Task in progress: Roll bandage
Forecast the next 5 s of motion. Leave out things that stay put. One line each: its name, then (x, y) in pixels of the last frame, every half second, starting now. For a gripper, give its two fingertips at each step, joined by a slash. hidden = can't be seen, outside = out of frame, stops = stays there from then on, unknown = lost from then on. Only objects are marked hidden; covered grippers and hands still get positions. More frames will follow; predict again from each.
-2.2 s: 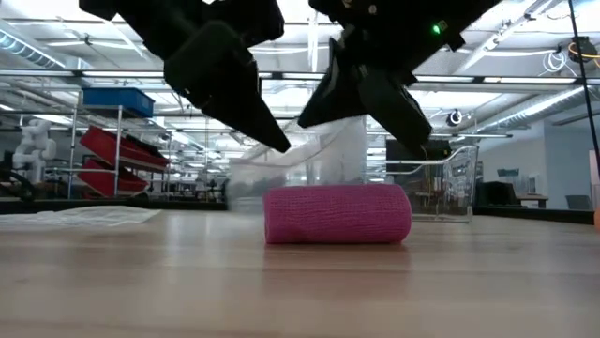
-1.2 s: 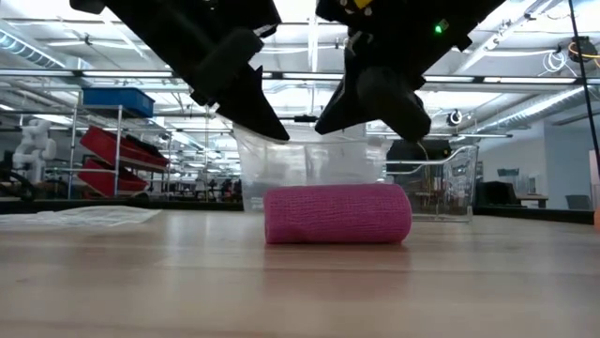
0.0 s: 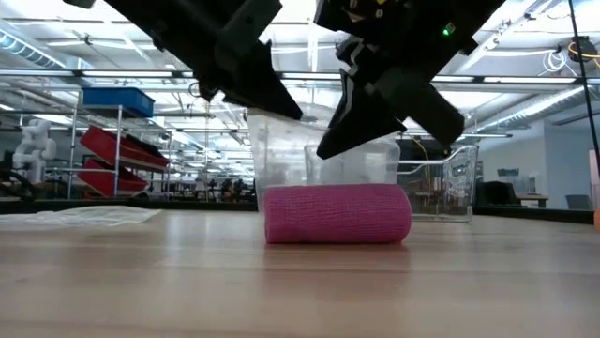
pink bandage roll: (337, 214) (337, 214) (337, 214) (370, 221) (380, 223) (373, 221) (358, 217) (350, 215) (353, 166) (359, 145) (353, 161)
clear zip bag: (322, 167) (307, 158) (311, 165) (303, 152) (297, 153) (304, 171) (303, 173) (301, 176) (300, 182) (286, 185) (278, 183)
robot's left gripper: (298, 115)/(298, 115) (302, 88)/(302, 88) (293, 125)/(293, 125) (277, 91)/(277, 91) (282, 96)/(282, 96) (280, 125)/(280, 125) (278, 139)/(278, 139) (276, 137)/(276, 137) (272, 144)/(272, 144) (277, 155)/(277, 155) (283, 151)/(283, 151)
robot's right gripper: (324, 155)/(324, 155) (333, 168)/(333, 168) (325, 139)/(322, 134) (351, 101)/(334, 102) (339, 38)/(342, 51) (422, 50)/(391, 93) (421, 211)/(388, 197) (394, 245)/(370, 217) (391, 221)/(381, 211) (380, 156)/(384, 158) (367, 165)/(373, 166)

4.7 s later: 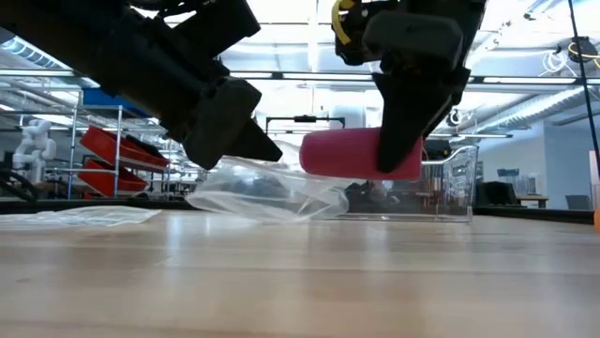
pink bandage roll: (361, 154) (348, 166) (357, 177) (364, 185) (344, 186) (337, 182) (296, 169) (315, 170) (315, 89) (284, 41) (280, 60)
clear zip bag: (277, 185) (279, 181) (272, 178) (266, 174) (269, 166) (255, 182) (239, 170) (271, 174) (295, 111) (277, 57) (270, 70)
robot's left gripper: (279, 153)/(279, 153) (287, 149)/(287, 149) (308, 135)/(308, 135) (310, 136)/(310, 136) (315, 133)/(315, 133) (301, 155)/(301, 155) (303, 154)/(303, 154) (307, 161)/(307, 161) outside outside outside
robot's right gripper: (386, 170)/(391, 169) (366, 176)/(372, 176) (386, 202)/(391, 199) (385, 206)/(388, 205) (365, 203)/(371, 203) (351, 193)/(358, 192) (315, 182)/(324, 183) (354, 144)/(361, 161) outside outside outside

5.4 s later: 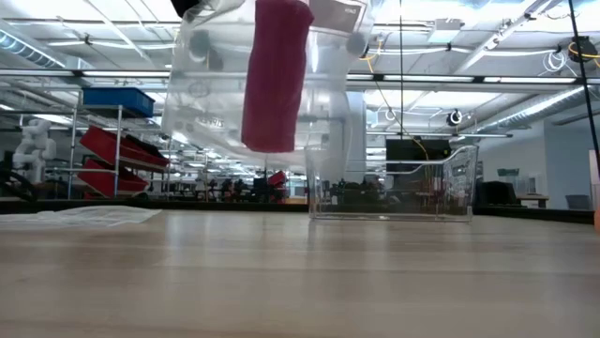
pink bandage roll: (277, 75) (280, 78) (339, 160) (336, 158) (453, 219) (492, 241) (492, 242) (488, 240) (378, 219) (349, 213) (347, 212)
clear zip bag: (264, 80) (269, 83) (330, 127) (310, 129) (401, 194) (431, 217) (431, 216) (435, 202) (376, 201) (350, 203) (336, 205)
robot's left gripper: outside outside outside outside (279, 42)/(272, 34) (341, 108)/(332, 99) (374, 175)/(370, 162) (334, 215)/(327, 204) (304, 200)/(297, 192) (271, 203)/(267, 204) (244, 192)/(232, 186)
robot's right gripper: outside (364, 9)/(364, 9) (391, 43)/(391, 43) (396, 41)/(392, 38) (486, 87)/(449, 82) (578, 75)/(551, 97) outside outside (374, 238)/(374, 238) (350, 173)/(350, 173) (391, 117)/(398, 120)

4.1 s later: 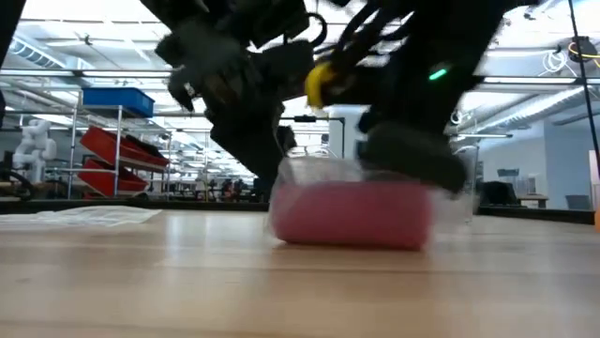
pink bandage roll: (351, 214) (348, 213) (346, 212) (344, 211) (321, 211) (313, 213) (316, 204) (320, 182) (331, 151) (344, 118) (356, 85)
clear zip bag: (361, 201) (347, 203) (333, 206) (319, 208) (295, 209) (287, 209) (291, 195) (295, 162) (307, 130) (321, 99) (335, 68)
robot's left gripper: (295, 202)/(291, 200) (263, 208)/(258, 208) (240, 188)/(226, 182) (270, 41)/(257, 27) (254, 113)/(250, 109) (253, 136)/(250, 131) (281, 105)/(279, 103) (288, 95)/(288, 93) (264, 72)/(263, 68) (272, 55)/(268, 49) (260, 48)/(251, 39)
robot's right gripper: (354, 230)/(354, 230) (358, 147)/(358, 146) (397, 126)/(407, 130) (401, 198)/(426, 209) (373, 188)/(388, 211) (381, 200)/(381, 202) (374, 164)/(374, 164) (366, 115)/(366, 115) (385, 68)/(385, 68) (388, 39)/(388, 39) (388, 12)/(388, 12)

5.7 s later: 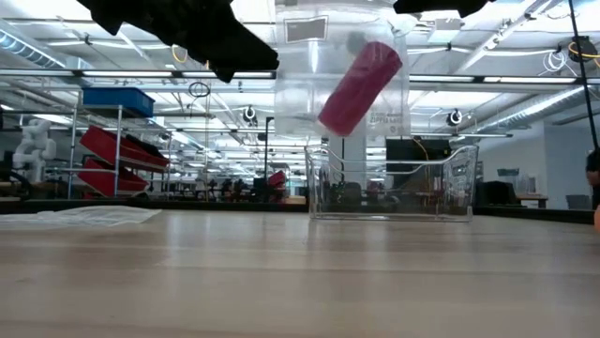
pink bandage roll: (360, 88) (362, 89) (361, 91) (355, 97) (353, 97) (349, 102) (322, 120) (306, 138) (301, 142) (273, 154) (285, 166)
clear zip bag: (342, 68) (342, 68) (340, 69) (334, 72) (333, 73) (329, 77) (306, 95) (294, 112) (291, 115) (262, 121) (270, 130)
robot's left gripper: (277, 66)/(275, 60) (277, 65)/(275, 60) (268, 47)/(258, 35) (279, 30)/(271, 15) (288, 39)/(282, 24) (285, 31)/(284, 30) (276, 46)/(276, 46) (276, 51)/(276, 51) (280, 55)/(280, 55) (264, 58)/(264, 58) (263, 72)/(263, 72)
robot's right gripper: (401, 6)/(401, 6) (399, 8)/(399, 8) (397, 11)/(397, 11) (393, 15)/(393, 15) (392, 15)/(392, 15) (392, 15)/(392, 15) (376, 24)/(378, 25) outside outside/(297, 2) outside/(272, 16) (254, 15)/(260, 31)

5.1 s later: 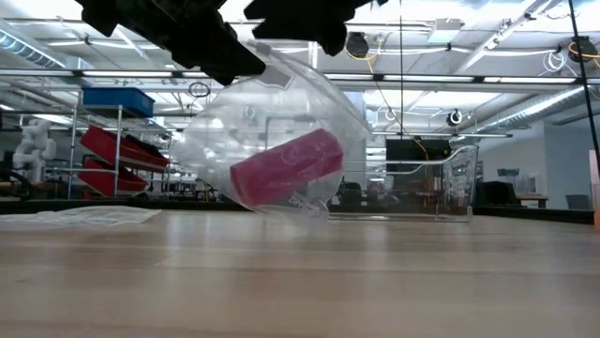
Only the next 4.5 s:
pink bandage roll: (287, 168) (283, 173) (281, 177) (266, 171) (225, 146) (224, 137) (251, 142) (256, 146) (253, 147) (247, 155)
clear zip bag: (272, 131) (269, 137) (268, 141) (259, 142) (233, 124) (233, 116) (250, 114) (249, 114) (244, 115) (232, 122)
robot's left gripper: (263, 72)/(263, 72) (266, 76)/(266, 76) (260, 81)/(260, 81) (261, 80)/(261, 80) (254, 61)/(254, 61) (248, 42)/(248, 42) (248, 39)/(248, 39) (242, 48)/(242, 48) (241, 47)/(241, 47) (233, 54)/(233, 54)
robot's right gripper: (249, 16)/(255, 32) (252, 32)/(257, 45) (258, 54)/(261, 61) (266, 69)/(266, 70) (292, 91)/(292, 92) (318, 97)/(318, 97) (366, 101)/(366, 101) (379, 34)/(389, 41) (375, 107)/(387, 109) (332, 123)/(341, 125)

